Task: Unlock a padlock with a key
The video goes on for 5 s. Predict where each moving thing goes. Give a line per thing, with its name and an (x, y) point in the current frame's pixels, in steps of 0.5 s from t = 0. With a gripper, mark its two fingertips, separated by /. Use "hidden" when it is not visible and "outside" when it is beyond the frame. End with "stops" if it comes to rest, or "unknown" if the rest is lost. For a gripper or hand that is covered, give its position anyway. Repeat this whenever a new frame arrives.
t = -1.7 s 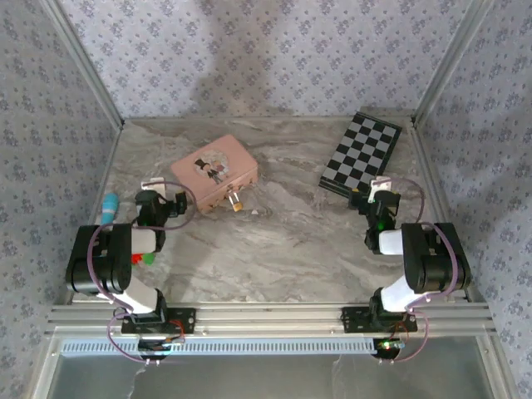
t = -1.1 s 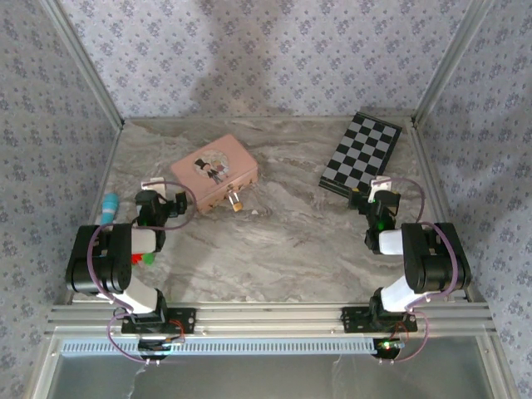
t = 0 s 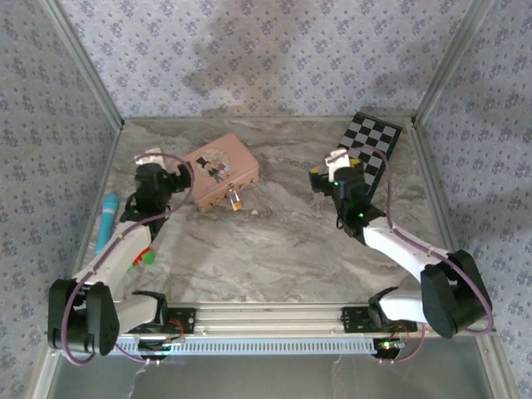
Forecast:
robot's left gripper: (154, 168)/(184, 161) (206, 192)/(232, 187) (211, 196)/(238, 191) (211, 196)/(238, 190) (214, 198)/(240, 191) (237, 204)/(258, 194) (256, 189)/(270, 179) (267, 188)/(276, 179) (273, 188)/(280, 177) (278, 194)/(281, 175) (285, 190)/(284, 169)
robot's right gripper: (319, 168)/(350, 162) (284, 219)/(305, 210) (307, 239)/(320, 234) (299, 239)/(307, 237) (304, 240)/(304, 240) (307, 219)/(308, 219) (291, 195)/(291, 195) (287, 188)/(287, 188) (284, 188)/(285, 188) (288, 186)/(288, 186) (280, 189)/(280, 189)

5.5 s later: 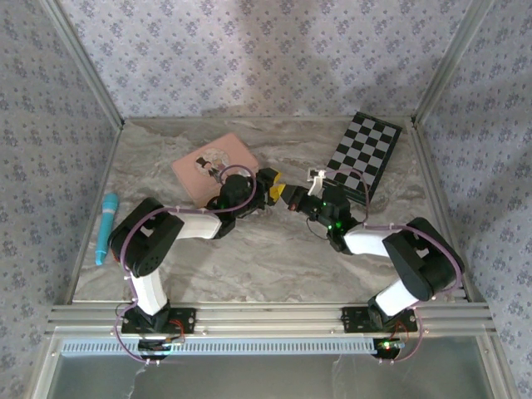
robot's left gripper: (282, 183)/(281, 170) (281, 177)/(281, 177) (279, 173)/(279, 173) (288, 162)/(288, 162) (290, 160)/(290, 160) (289, 162)/(289, 162) (289, 162)/(289, 162) (267, 161)/(276, 156) (266, 165)/(274, 159) (273, 172)/(279, 165) (278, 172)/(280, 169)
robot's right gripper: (281, 185)/(281, 185) (282, 185)/(283, 185) (299, 176)/(306, 178) (293, 182)/(297, 183) (284, 183)/(287, 183) (286, 179)/(289, 179) (281, 181)/(283, 181) (287, 181)/(288, 181) (278, 191)/(278, 191) (285, 185)/(285, 185) (284, 184)/(284, 184)

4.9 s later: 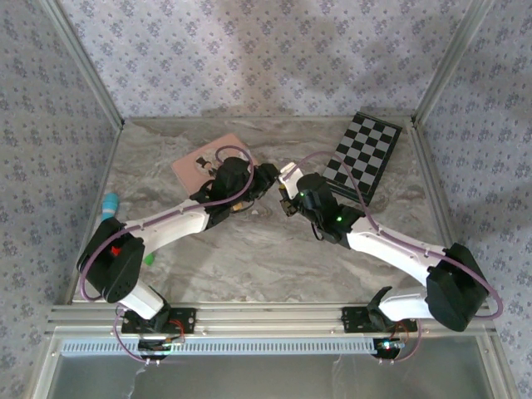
small silver key: hidden hidden hidden (283, 164) (286, 164) (288, 164) (290, 167) stops
robot's left gripper: (276, 173)/(280, 168) (280, 170)/(280, 170) (271, 153)/(271, 153) (284, 147)/(284, 147) (291, 151)/(291, 151) (289, 148)/(289, 148) (285, 148)/(288, 149) (266, 147)/(274, 147) (288, 158)/(292, 159) stops
robot's right gripper: (284, 184)/(285, 183) (284, 186)/(285, 185) (312, 167)/(323, 166) (299, 161)/(304, 162) (293, 160)/(295, 161) (291, 164)/(291, 164) (294, 164)/(294, 164) (296, 170)/(297, 170) stops

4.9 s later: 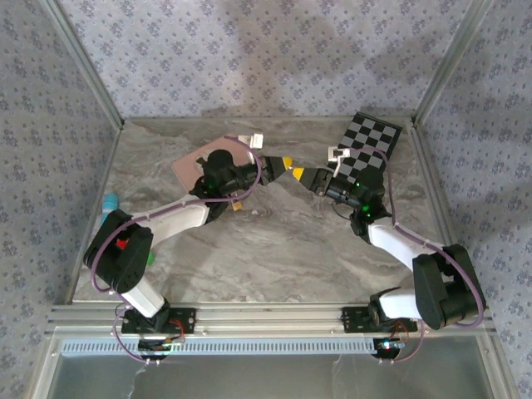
pink case with cartoon picture: (216, 171) (216, 171) (216, 171) (216, 171) (216, 171) (215, 171) (214, 171) (215, 171) (221, 167) (225, 165) (227, 163)
small silver key: (292, 169) (290, 168) (289, 167) (291, 176) (293, 184) (294, 189) (294, 191) (292, 196) (277, 205) (269, 208) (267, 205)
robot's left gripper: (291, 157)/(291, 157) (290, 155)/(290, 155) (289, 156)/(289, 156) (286, 156)/(288, 156) (224, 188)/(237, 182) (223, 209)/(237, 205) (231, 198)/(241, 195) (241, 194)/(244, 193) (249, 188)/(250, 186) (256, 184)/(257, 182) (258, 182)/(259, 180)
robot's right gripper: (294, 169)/(296, 169) (294, 167)/(295, 167) (293, 167)/(294, 167) (294, 166)/(294, 166) (300, 179)/(300, 179) (296, 191)/(297, 191) (299, 190)/(299, 190) (298, 192)/(298, 192) (278, 209)/(278, 209) (269, 201)/(269, 201) (268, 199)/(268, 199)

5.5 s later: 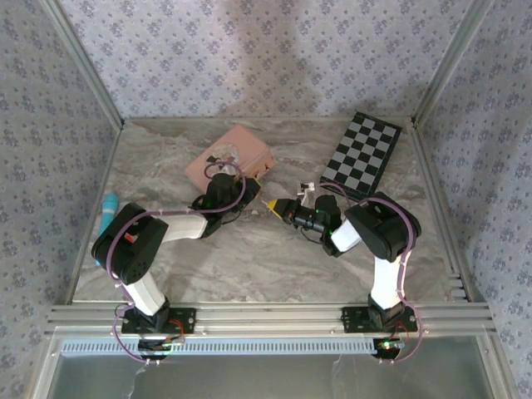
small silver key: (265, 202) (263, 199) (264, 198) (264, 195) stops
robot's right gripper: (270, 203)/(270, 203) (269, 199)/(269, 199) (269, 198)/(269, 198) (269, 194)/(269, 194) (269, 190)/(269, 190) (268, 189)/(268, 189) (268, 189)/(268, 189) (266, 191)/(266, 191) stops

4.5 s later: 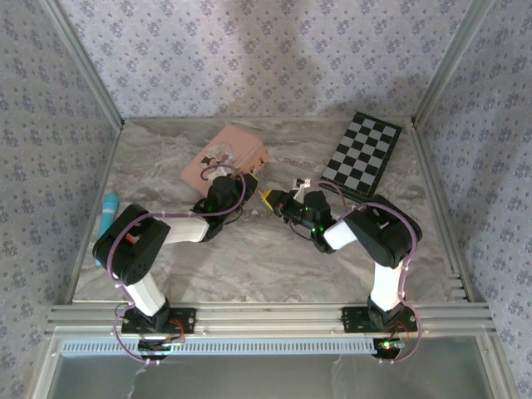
pink case with cartoon picture: (225, 163) (229, 162) (233, 162) (239, 153) (241, 148) (240, 156) (235, 163) (233, 163) stops
brass padlock: (253, 180) (256, 182) (257, 181) (259, 173) (260, 169) (262, 177) (260, 184) (259, 185) (258, 184) (258, 182) (258, 179)
small silver key: (260, 192) (261, 192) (262, 191) (263, 183) (265, 177) (265, 188) (265, 195) (264, 195) (264, 194) (264, 191) (264, 188)
robot's left gripper: (256, 177)/(257, 175) (260, 179)/(261, 177) (260, 179)/(262, 177) (262, 166)/(263, 165) (262, 163)/(263, 162) (262, 171)/(264, 169) (260, 180)/(261, 178) stops
robot's right gripper: (263, 193)/(263, 194) (264, 192)/(264, 192) (265, 191)/(265, 191) (267, 178)/(266, 179) (268, 176)/(268, 176) (275, 166)/(274, 171) (272, 182)/(275, 187) (266, 206)/(272, 211) (269, 193)/(272, 200) (267, 191)/(267, 192) (267, 190)/(267, 190)

